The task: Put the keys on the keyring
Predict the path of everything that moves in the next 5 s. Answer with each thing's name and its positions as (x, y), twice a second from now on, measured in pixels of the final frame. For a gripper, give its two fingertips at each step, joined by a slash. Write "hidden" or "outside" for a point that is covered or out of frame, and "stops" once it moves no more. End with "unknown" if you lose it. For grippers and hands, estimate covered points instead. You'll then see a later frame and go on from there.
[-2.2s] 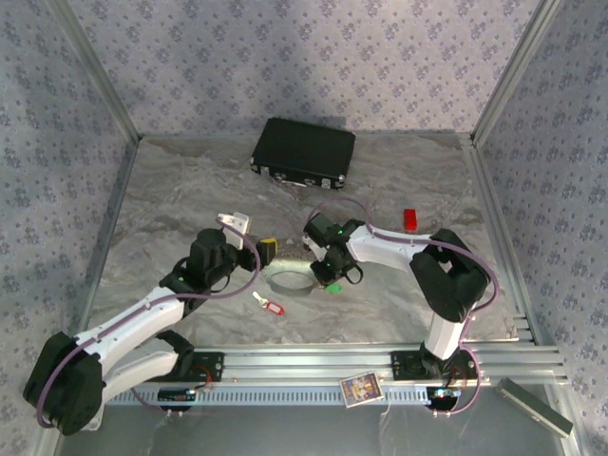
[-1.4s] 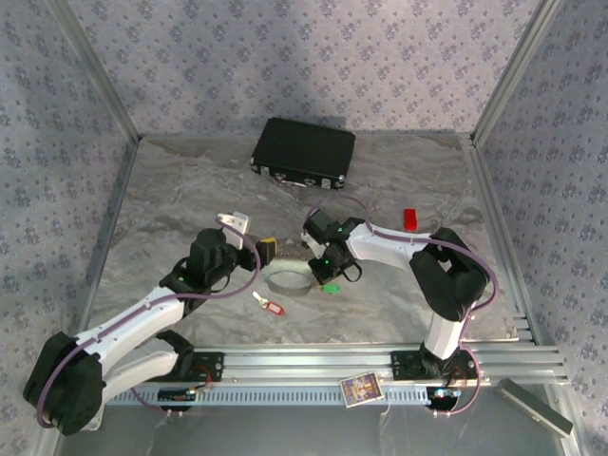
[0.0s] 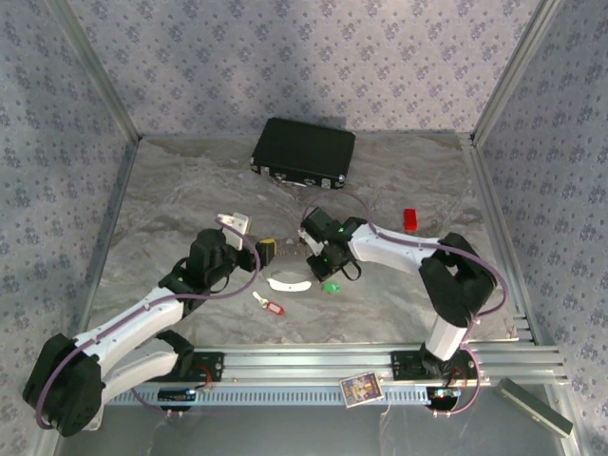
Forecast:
large metal keyring: (288, 271) (281, 252) (288, 250) (293, 249) (292, 256) (291, 262) (292, 265) (300, 255) (282, 250) (274, 252) (274, 259)
key with green tag: (328, 286) (307, 255) hidden hidden hidden hidden (300, 264) hidden (287, 243) (280, 236) (278, 243)
robot's left gripper: (246, 231)/(272, 241) (239, 209)/(264, 222) (245, 199)/(258, 209) (272, 221)/(276, 228) (283, 240)/(286, 246) (286, 241)/(288, 248) (287, 246)/(287, 246) (285, 245)/(285, 245) (272, 233)/(272, 233) (265, 231)/(265, 231) (268, 244)/(268, 244)
robot's right gripper: (321, 270)/(321, 270) (302, 237)/(302, 237) (295, 218)/(296, 218) (292, 225)/(292, 225) (290, 235)/(290, 235) (289, 242)/(289, 242) (287, 244)/(287, 243) (288, 239)/(293, 224) (300, 238)/(307, 226) (278, 258)/(281, 249) (286, 252)/(292, 234)

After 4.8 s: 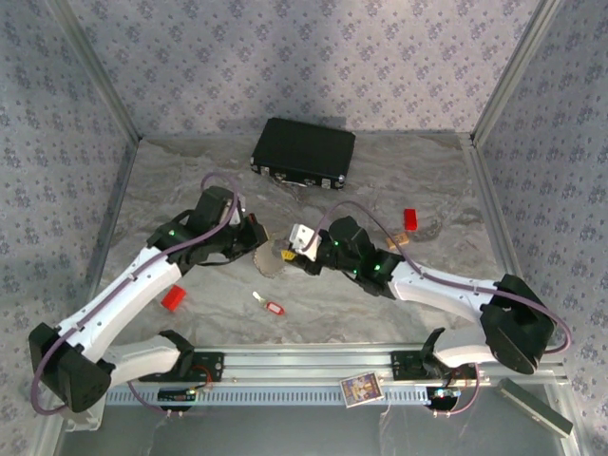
large metal keyring: (272, 256) (278, 263) (276, 266) (273, 268) (274, 266) (265, 253) (270, 254) (273, 267) (283, 281) (288, 283) (288, 283)
key with green tag: (278, 243) hidden hidden (272, 261) (271, 260) (270, 244) (276, 245) (280, 257) (287, 271) stops
robot's left gripper: (265, 237)/(265, 237) (273, 247)/(273, 247) (275, 251)/(275, 251) (269, 254)/(269, 254) (269, 254)/(269, 254) (264, 248)/(264, 248) (261, 242)/(261, 242) (264, 246)/(264, 246) (273, 260)/(273, 260) (277, 263)/(277, 263) (278, 264)/(278, 264)
robot's right gripper: (283, 251)/(287, 239) (285, 257)/(287, 238) (287, 260)/(288, 245) (286, 264)/(287, 250) (277, 266)/(281, 249) (292, 250)/(302, 234) (321, 238)/(332, 225) (315, 240)/(322, 226) (298, 254)/(299, 240) (291, 264)/(290, 252) (285, 269)/(284, 260)

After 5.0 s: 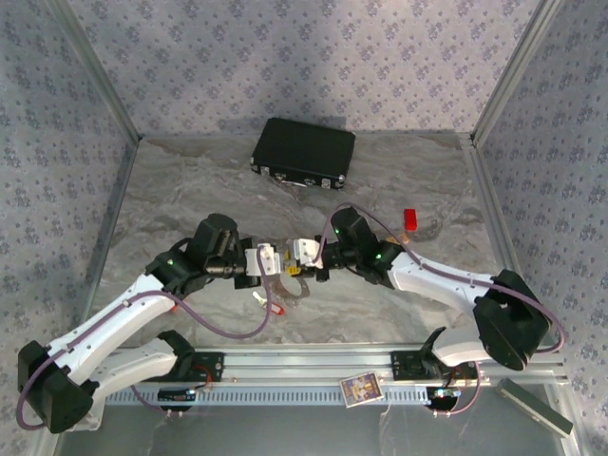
large metal keyring: (288, 283) (289, 286) (294, 284) (298, 281) (302, 278) (305, 268) (272, 260) (287, 266) (303, 272) stops
key with green tag: (289, 272) (286, 275) (292, 274) (298, 274) (305, 272) (308, 261) (277, 253) (304, 259) hidden hidden hidden
robot's left gripper: (278, 264)/(278, 264) (276, 250)/(278, 263) (270, 257)/(271, 259) (284, 260)/(286, 265) (287, 260)/(290, 268) (277, 250)/(282, 259) (207, 223)/(223, 226) (207, 233)/(223, 232) (211, 236)/(226, 235) (205, 241)/(220, 238) (201, 244)/(216, 241)
robot's right gripper: (285, 269)/(284, 260) (283, 263)/(283, 263) (287, 256)/(287, 256) (292, 261)/(292, 261) (294, 261)/(294, 260) (299, 251)/(299, 250) (276, 238)/(277, 237) (305, 233)/(305, 232) (330, 253)/(339, 247) (288, 277)/(289, 264) (285, 289)/(284, 279)

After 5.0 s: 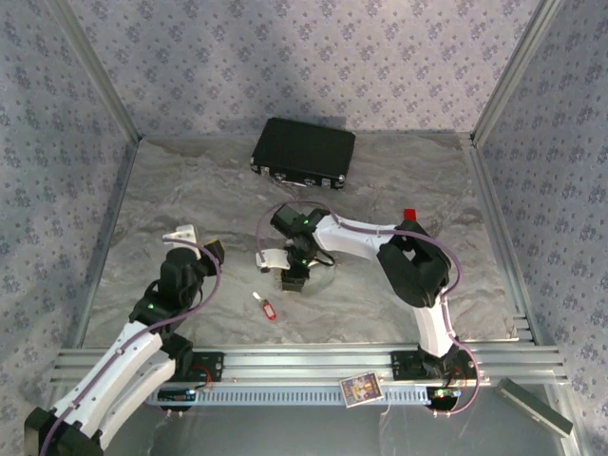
robot's left gripper: (201, 244)/(215, 241) (197, 248)/(212, 245) (196, 248)/(211, 245) (196, 248)/(211, 245) (196, 248)/(211, 245) (196, 249)/(211, 246) (214, 240)/(230, 242) (263, 244)/(271, 253) (281, 244)/(286, 256) (290, 249)/(293, 258) (293, 255)/(293, 255)
robot's right gripper: (285, 288)/(284, 279) (287, 288)/(285, 280) (287, 290)/(287, 286) (288, 294)/(287, 290) (286, 291)/(285, 286) (285, 284)/(285, 284) (283, 254)/(283, 253) (293, 248)/(293, 248) (297, 246)/(297, 246) (296, 254)/(296, 254) (294, 254)/(294, 254)

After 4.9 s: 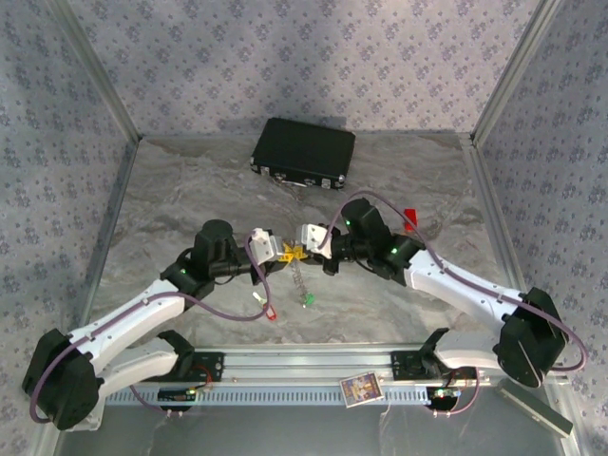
large metal keyring: (298, 276) (300, 276) (300, 276) (299, 276) (299, 278) (297, 277) (297, 279) (296, 264) (293, 256) (288, 260) (282, 265)
key with green tag: (308, 299) (310, 300) (310, 302) (309, 304) (309, 306) (310, 307) (310, 307) hidden (323, 278) hidden hidden
robot's left gripper: (293, 253)/(293, 255) (295, 255)/(295, 255) (297, 257)/(297, 257) (297, 257)/(297, 260) (295, 259)/(296, 264) (295, 264)/(295, 264) (294, 264)/(294, 264) (284, 236)/(284, 236) (277, 231)/(277, 231) (283, 252)/(283, 252) (287, 254)/(287, 254)
robot's right gripper: (294, 254)/(294, 253) (302, 257)/(304, 245) (303, 261)/(304, 253) (301, 259)/(301, 259) (299, 263)/(299, 263) (306, 264)/(306, 253) (306, 267)/(307, 256) (292, 276)/(293, 268) (280, 256)/(283, 249) (282, 260)/(285, 253) (291, 266)/(293, 260)

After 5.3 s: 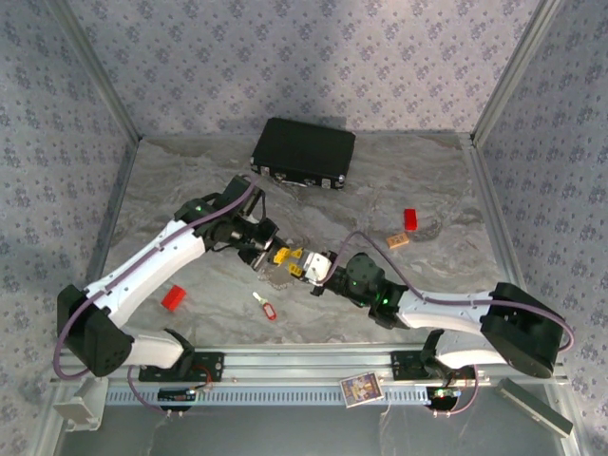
large metal keyring: (279, 269) (282, 267) (282, 268) (285, 267) (288, 271) (291, 277) (295, 280) (295, 283) stops
key with green tag: hidden hidden (290, 269) (298, 271) (304, 275) (303, 280) (304, 280) (303, 282) (302, 283) (296, 284) (301, 287)
robot's left gripper: (287, 257)/(287, 257) (289, 255)/(289, 255) (290, 256)/(290, 256) (275, 245)/(286, 228) (254, 221)/(268, 228) (281, 250)/(285, 265) (287, 257)/(289, 268) (290, 262)/(291, 270) (291, 270)/(291, 270) stops
robot's right gripper: (289, 262)/(292, 255) (288, 259)/(291, 253) (287, 255)/(290, 251) (290, 253)/(290, 253) (298, 252)/(298, 252) (299, 261)/(299, 261) (299, 264)/(299, 264) (297, 268)/(297, 268) (295, 270)/(295, 269) (300, 272)/(301, 262) (296, 272)/(297, 267)

